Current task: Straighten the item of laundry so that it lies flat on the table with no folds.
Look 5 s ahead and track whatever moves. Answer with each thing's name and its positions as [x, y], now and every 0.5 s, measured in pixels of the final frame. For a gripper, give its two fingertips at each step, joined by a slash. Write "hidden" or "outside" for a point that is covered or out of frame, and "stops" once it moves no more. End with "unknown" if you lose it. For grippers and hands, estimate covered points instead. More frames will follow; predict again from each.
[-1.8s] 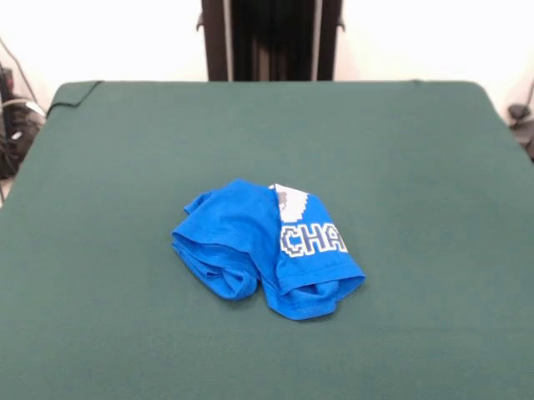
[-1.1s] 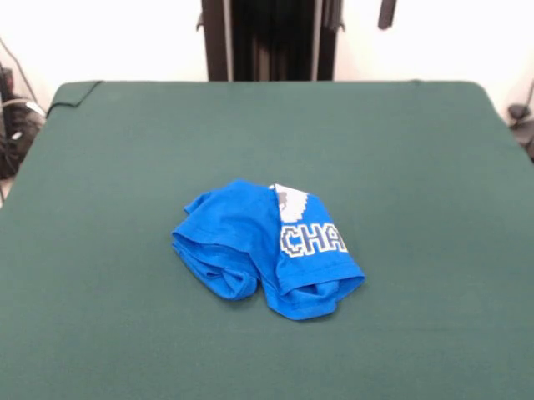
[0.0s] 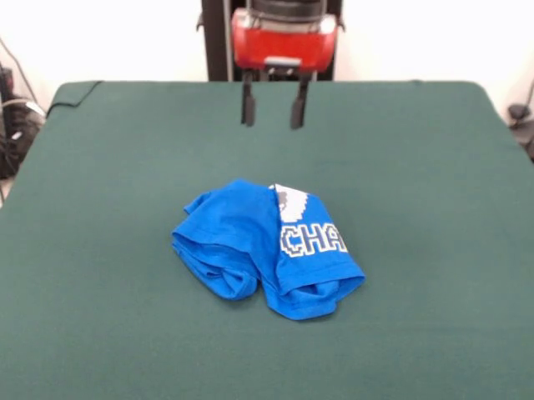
blue printed T-shirt: [268, 246] [268, 246] [268, 246] [268, 246] [268, 246] [270, 244] [272, 240] [274, 239] [277, 239] [293, 239] [340, 233]
gripper: [293, 126]/[258, 123] [261, 162]/[226, 160] [265, 184]/[230, 182] [286, 199]/[249, 197] [274, 220]/[238, 218] [283, 229]/[251, 227] [303, 224]/[271, 223] [328, 211]/[295, 210] [339, 218]/[306, 216] [365, 236]/[333, 236] [426, 216]/[393, 214]

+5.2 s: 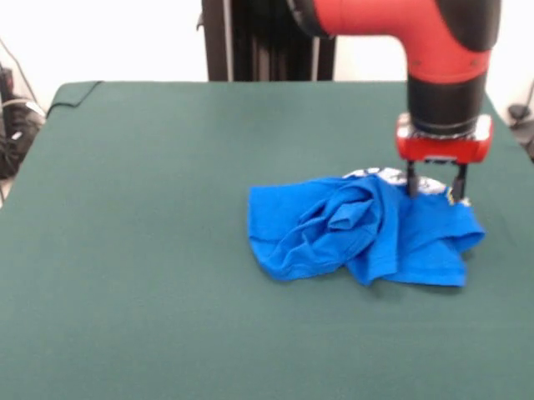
blue printed T-shirt: [365, 228] [372, 222] [371, 223] [367, 225] [365, 236] [349, 257] [363, 262] [407, 254] [464, 238] [459, 227] [437, 244]
gripper: [453, 200]/[419, 197] [459, 176]/[426, 173] [442, 186]/[410, 180] [400, 189]/[368, 181] [337, 246]/[303, 236] [310, 300]/[275, 292] [345, 306]/[310, 299] [433, 287]/[396, 282] [518, 265]/[476, 262] [498, 248]/[460, 244] [417, 262]/[416, 262]

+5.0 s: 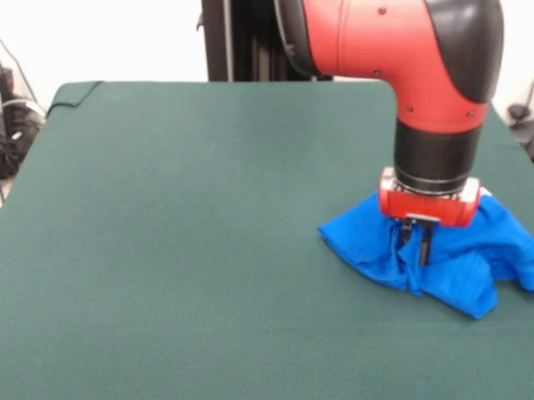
blue printed T-shirt: [437, 244] [408, 240] [305, 204] [256, 108] [244, 109] [228, 174] [246, 190] [295, 196] [278, 200] [199, 215] [134, 229]
gripper: [416, 263]/[415, 263] [376, 247]/[375, 247] [258, 168]/[258, 168] [210, 21]/[210, 21] [194, 50]/[194, 50] [175, 145]/[175, 145] [250, 180]/[250, 180] [324, 174]/[324, 174] [245, 180]/[245, 179] [131, 191]/[131, 191] [51, 211]/[51, 211]

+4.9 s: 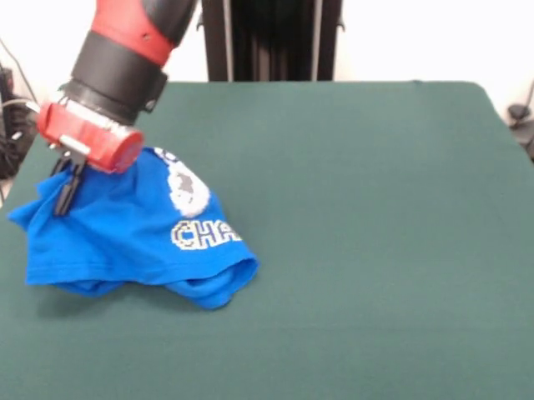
blue printed T-shirt: [136, 228] [118, 234] [125, 238] [152, 239] stops
gripper: [50, 212]/[50, 212] [62, 226]/[44, 214] [77, 232]/[52, 217] [116, 223]/[87, 207] [127, 203]/[94, 186] [108, 210]/[73, 191] [113, 236]/[76, 216] [145, 256]/[107, 238] [159, 290]/[124, 273] [164, 303]/[134, 285] [166, 292]/[137, 273]

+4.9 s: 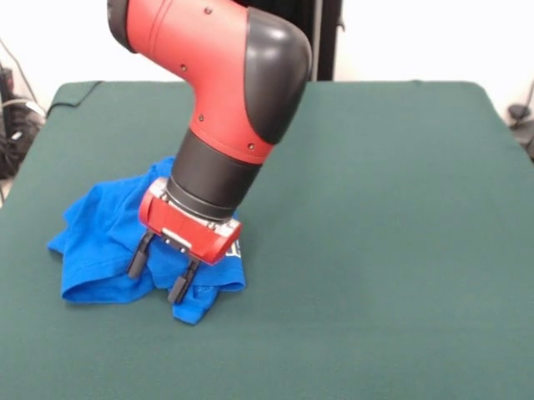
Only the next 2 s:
blue printed T-shirt: [154, 238] [147, 235] [140, 230] [143, 224] [137, 218]
gripper: [168, 298]/[138, 279] [156, 285]/[126, 265] [134, 271]/[105, 250] [146, 255]/[118, 234] [127, 239]/[100, 216]

